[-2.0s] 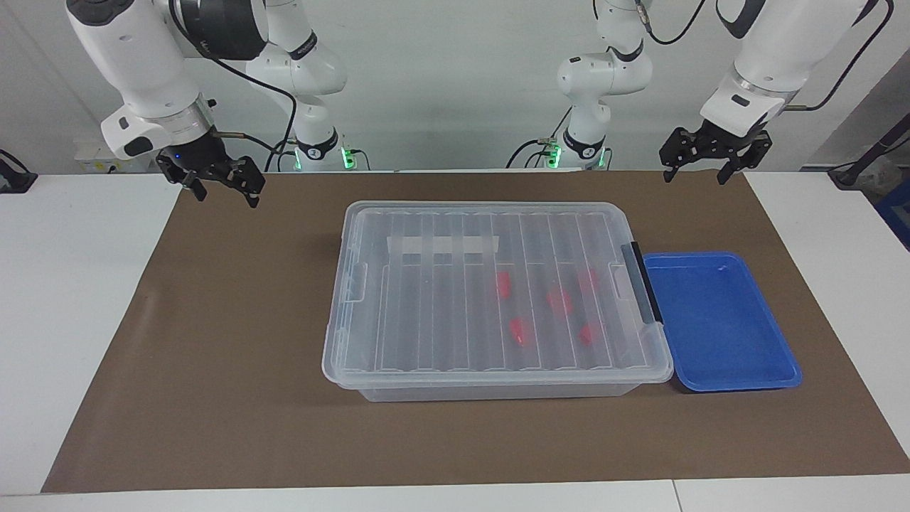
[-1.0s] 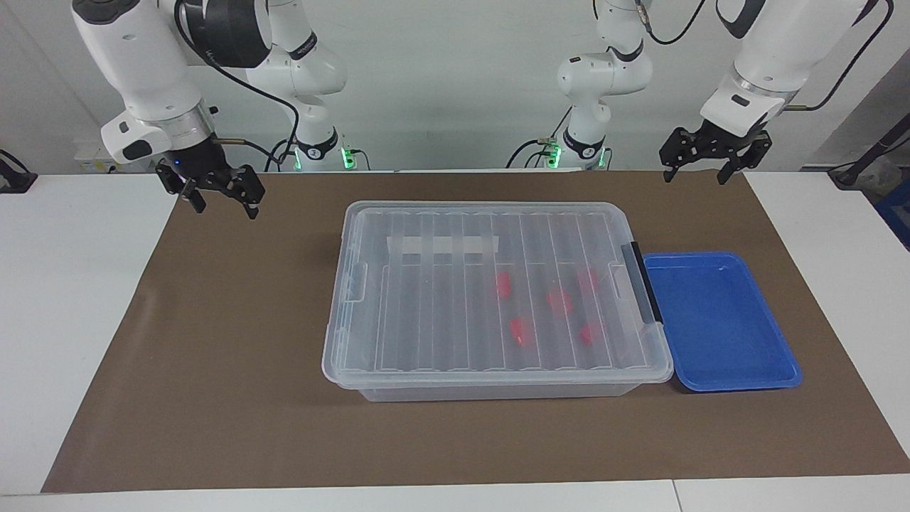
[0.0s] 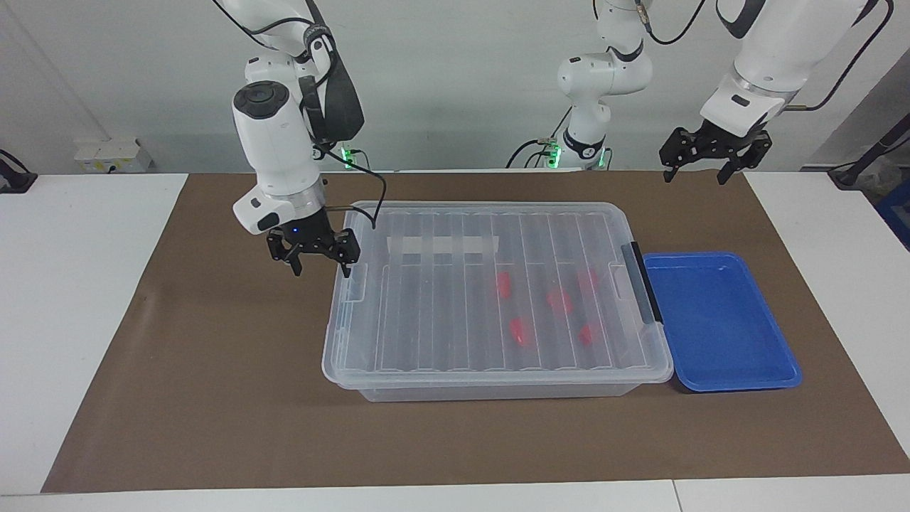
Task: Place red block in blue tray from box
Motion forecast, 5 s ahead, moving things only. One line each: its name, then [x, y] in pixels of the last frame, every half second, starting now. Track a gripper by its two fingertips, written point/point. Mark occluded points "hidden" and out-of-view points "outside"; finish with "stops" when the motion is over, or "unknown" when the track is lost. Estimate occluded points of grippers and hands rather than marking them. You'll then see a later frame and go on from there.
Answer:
clear plastic lid: [492, 292] [491, 292] [477, 292] [438, 292] [398, 291] [375, 290] stops
robot's left gripper: [671, 177]/[721, 178] [671, 177]/[721, 178] [671, 177]/[721, 178] [667, 177]/[718, 179] [654, 185]/[701, 178] [624, 182]/[657, 162] [610, 224]/[633, 199] [578, 292]/[602, 267] [579, 299]/[603, 276] [546, 309]/[575, 290] [545, 309]/[574, 291]
robot's right gripper: [299, 272]/[344, 274] [306, 271]/[350, 273] [288, 270]/[332, 271] [239, 273]/[285, 270] [199, 275]/[246, 267] [188, 274]/[236, 265] [208, 244]/[257, 247] [196, 208]/[245, 216] [190, 200]/[239, 209] stops

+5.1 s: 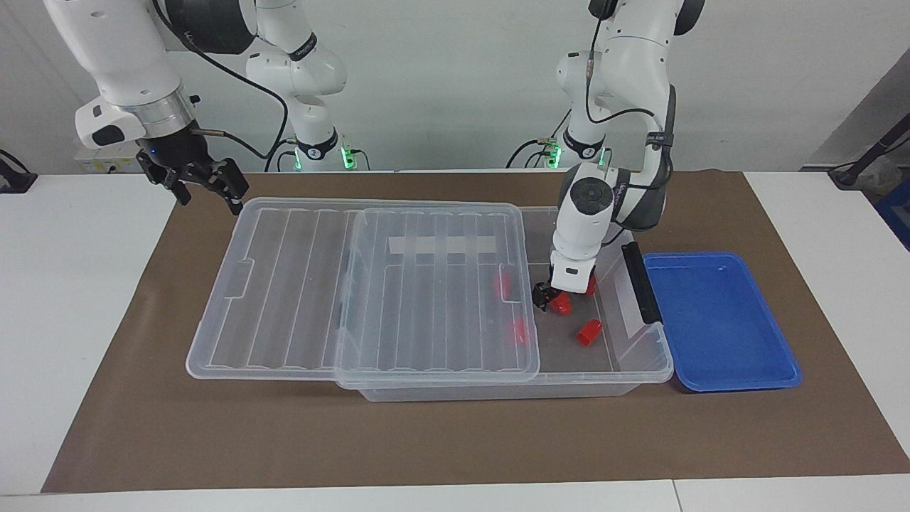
red block: [559, 300] [587, 284] [631, 257] [680, 252] [708, 285] [698, 294] [691, 300] stops
robot's left gripper: [545, 309]/[574, 292] [563, 302]/[574, 295] [622, 253]/[633, 244] [715, 265]/[729, 262] [700, 283]/[714, 282] [700, 297]/[713, 294] [683, 299]/[695, 296] [676, 298]/[701, 294] [695, 261]/[735, 255] [703, 205]/[748, 198] [671, 208]/[717, 205]
robot's right gripper: [188, 201]/[236, 210] [188, 201]/[236, 210] [188, 201]/[236, 210] [188, 201]/[236, 210] [188, 201]/[236, 210] [188, 201]/[236, 210] [188, 201]/[236, 210] [188, 201]/[236, 210] [188, 201]/[236, 210] [196, 232]/[215, 236] [196, 259]/[196, 259]

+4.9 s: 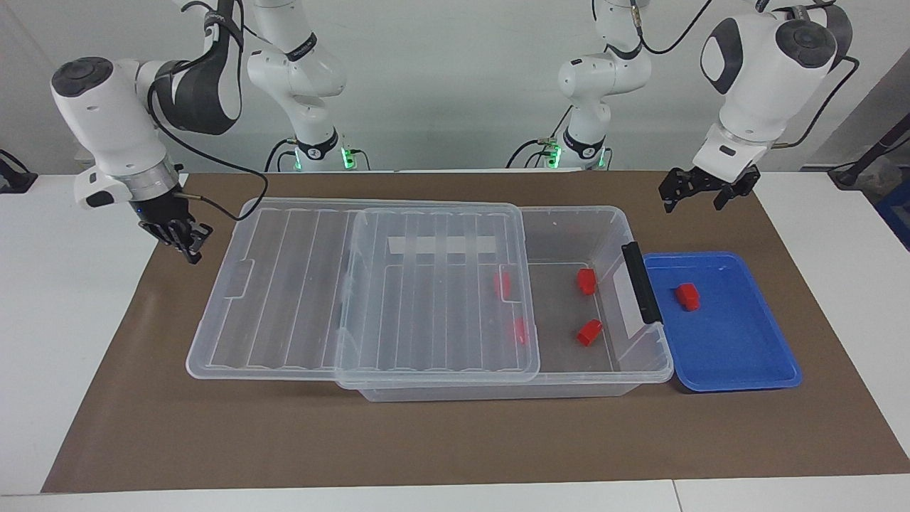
clear plastic lid: [373, 290] [373, 290] [379, 290] [420, 291] [454, 292] [481, 292] [498, 293] stops
robot's left gripper: [672, 208]/[719, 204] [682, 204]/[728, 200] [664, 198]/[710, 198] [660, 215]/[705, 215] [669, 233]/[716, 233] [662, 236]/[710, 238] [642, 230]/[690, 234] [621, 228]/[670, 233] [640, 227]/[689, 230] [642, 208]/[692, 211] [647, 208]/[696, 210]
robot's right gripper: [195, 259]/[195, 259] [205, 263]/[205, 263] [226, 267]/[226, 267] [269, 266]/[270, 266] [310, 261]/[310, 261] [332, 257]/[333, 257] [340, 255]/[341, 255] [276, 243]/[301, 241] [213, 206]/[262, 211] [195, 187]/[246, 193] [199, 184]/[250, 190]

